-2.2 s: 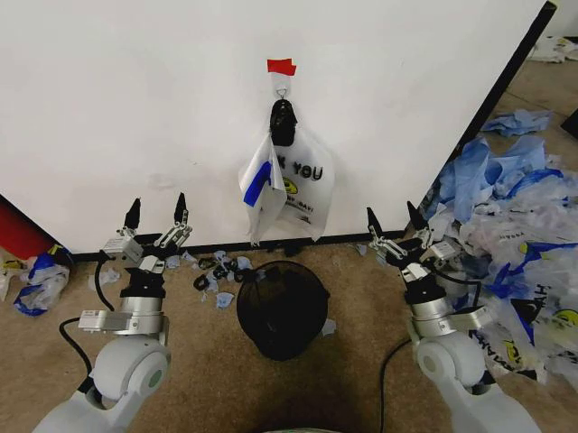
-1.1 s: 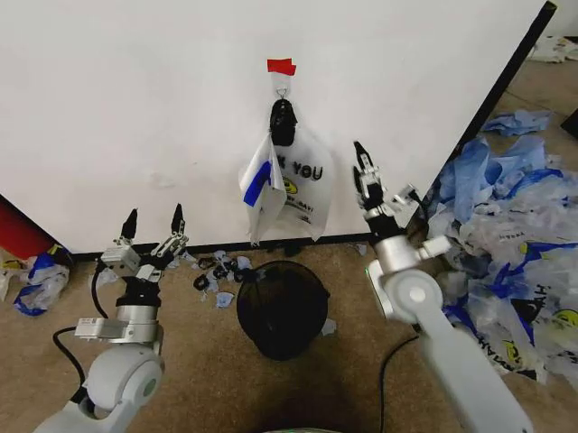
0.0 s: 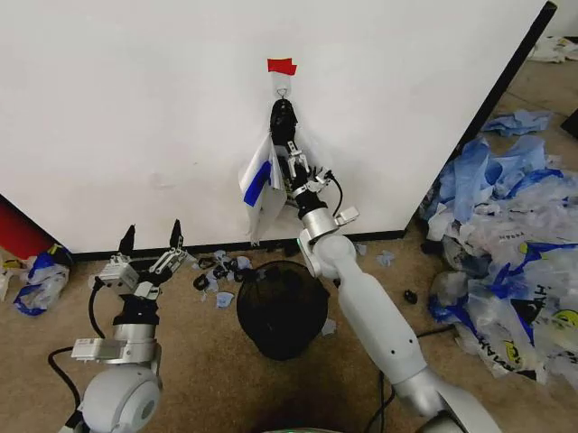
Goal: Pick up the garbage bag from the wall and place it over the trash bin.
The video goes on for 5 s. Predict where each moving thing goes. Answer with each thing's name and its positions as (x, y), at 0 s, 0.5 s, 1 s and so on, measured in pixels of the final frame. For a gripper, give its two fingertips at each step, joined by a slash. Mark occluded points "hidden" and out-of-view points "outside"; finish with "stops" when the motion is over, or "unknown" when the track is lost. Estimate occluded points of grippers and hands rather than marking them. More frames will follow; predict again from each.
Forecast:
robot's left gripper: (133, 228)/(175, 223) (132, 234)/(174, 229) (134, 239)/(175, 233) (136, 242)/(177, 236) (137, 246)/(177, 239) (139, 251)/(180, 245) (143, 254)/(184, 248) (144, 256)/(185, 250) (143, 253)/(184, 247) stops
robot's right gripper: (282, 154)/(285, 133) (281, 148)/(283, 127) (283, 141)/(283, 123) (284, 147)/(283, 132) (282, 142)/(280, 129) (283, 136)/(282, 123) (284, 136)/(282, 131) (284, 133)/(284, 133) (291, 133)/(291, 133) (301, 153)/(301, 153) (312, 182)/(312, 182)

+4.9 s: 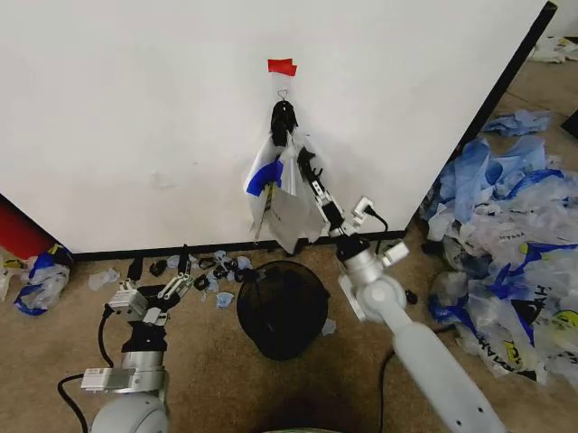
translucent garbage bag with blue trim: (285, 187) (289, 188) (297, 193) (305, 197) (304, 211) (301, 226) (302, 233) (305, 235) (304, 235) (305, 237) (299, 229)
robot's right gripper: (310, 173)/(310, 173) (320, 198)/(320, 198) (322, 233)/(322, 233) (325, 268)/(325, 269) (322, 308)/(322, 308) (322, 335)/(322, 335) (326, 358)/(326, 358) (329, 367)/(329, 367) (329, 367)/(330, 367) (331, 374)/(331, 374) (327, 335)/(327, 335)

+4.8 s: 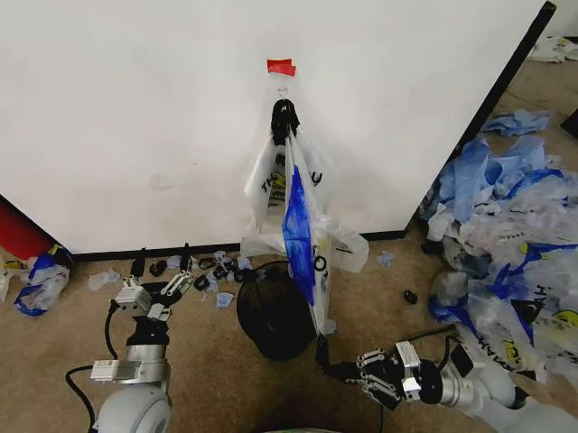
translucent garbage bag with blue trim: (304, 238) (291, 215) (288, 209) (290, 212) (290, 213) (290, 214) (290, 215) (290, 215) (288, 215) (287, 211) (286, 206)
robot's left gripper: (145, 249)/(185, 245) (152, 246)/(192, 244) (207, 226)/(240, 226) (237, 210)/(266, 213) (246, 215)/(270, 216) (253, 210)/(275, 212) (269, 213)/(288, 215) (274, 209)/(282, 210) (276, 211)/(276, 211) (272, 208)/(273, 208) (270, 203)/(270, 203)
robot's right gripper: (329, 370)/(329, 370) (323, 294)/(323, 294) (305, 284)/(305, 284) (298, 293)/(298, 293) (292, 298)/(292, 298) (292, 301)/(292, 301) (294, 303)/(294, 304) (294, 307)/(294, 308) (294, 307)/(294, 307) (300, 305)/(300, 307) (337, 264)/(335, 288)

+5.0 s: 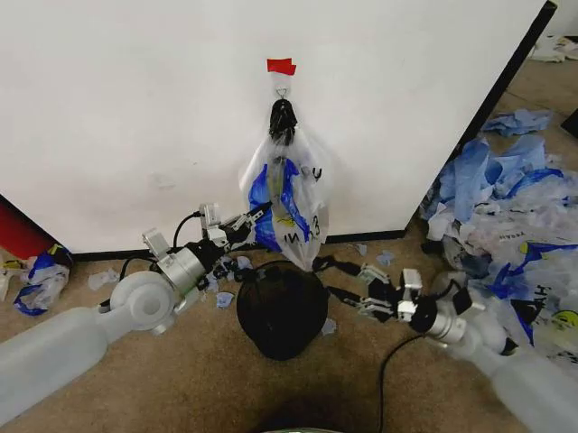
robot's left gripper: (270, 203)/(270, 203) (263, 198)/(264, 198) (274, 198)/(274, 198) (261, 199)/(261, 199) (260, 202)/(260, 202) (262, 202)/(262, 202) (265, 204)/(265, 204) (266, 206)/(266, 206) (261, 204)/(261, 204) (242, 202)/(242, 202) (237, 204)/(237, 204)
robot's right gripper: (337, 264)/(335, 288) (352, 259)/(351, 287) (339, 176)/(322, 180) (310, 187)/(291, 196) (290, 195)/(281, 202) (281, 198)/(271, 204) (286, 201)/(276, 206) (277, 202)/(275, 203) (277, 195)/(277, 195) (308, 174)/(308, 174) (336, 183)/(336, 183)

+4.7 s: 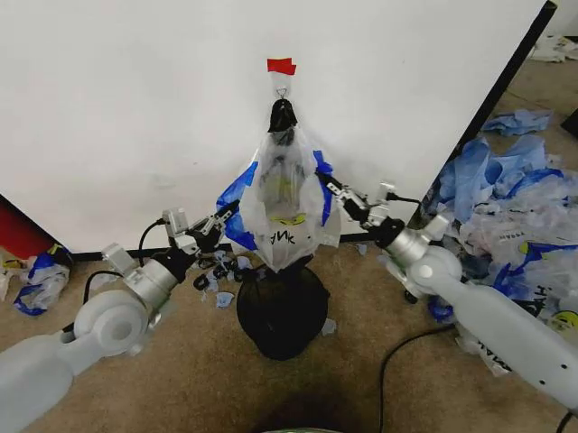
translucent garbage bag with blue trim: (279, 205) (280, 217) (281, 229) (280, 243) (280, 251) (282, 243) (281, 233) (277, 244) (271, 259) (267, 265) (267, 270)
robot's left gripper: (237, 202)/(237, 202) (243, 210)/(243, 210) (249, 229)/(249, 229) (248, 253)/(248, 253) (246, 250)/(246, 250) (251, 214)/(251, 214) (225, 194)/(225, 194) (220, 206)/(220, 206) (230, 230)/(230, 230) (231, 228)/(231, 228) (238, 244)/(238, 244)
robot's right gripper: (324, 172)/(324, 172) (326, 212)/(326, 212) (320, 240)/(320, 240) (317, 254)/(317, 254) (317, 253)/(317, 253) (327, 215)/(327, 215) (338, 176)/(338, 176) (329, 191)/(329, 191) (310, 218)/(310, 218) (291, 231)/(291, 231) (301, 233)/(301, 234)

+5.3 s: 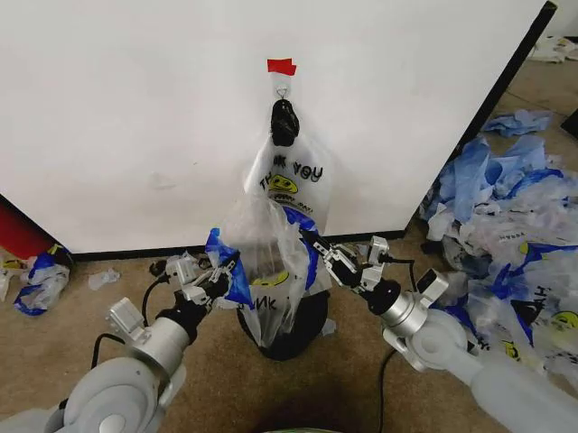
translucent garbage bag with blue trim: (267, 272) (269, 273) (274, 280) (278, 283) (281, 279) (279, 281) (280, 293) (281, 310) (282, 317) stops
robot's left gripper: (238, 254)/(238, 254) (236, 259)/(236, 259) (238, 273)/(238, 273) (238, 281)/(238, 281) (240, 288)/(240, 287) (233, 288)/(233, 288) (226, 305)/(227, 304) (223, 323)/(223, 323) (224, 335)/(224, 335) (225, 329)/(225, 329) (222, 327)/(222, 327)
robot's right gripper: (306, 232)/(305, 232) (309, 243)/(309, 243) (311, 258)/(311, 258) (324, 245)/(324, 245) (332, 241)/(332, 241) (336, 237)/(336, 237) (333, 270)/(333, 270) (334, 302)/(334, 302) (338, 315)/(338, 315) (334, 312)/(334, 312) (335, 303)/(335, 303)

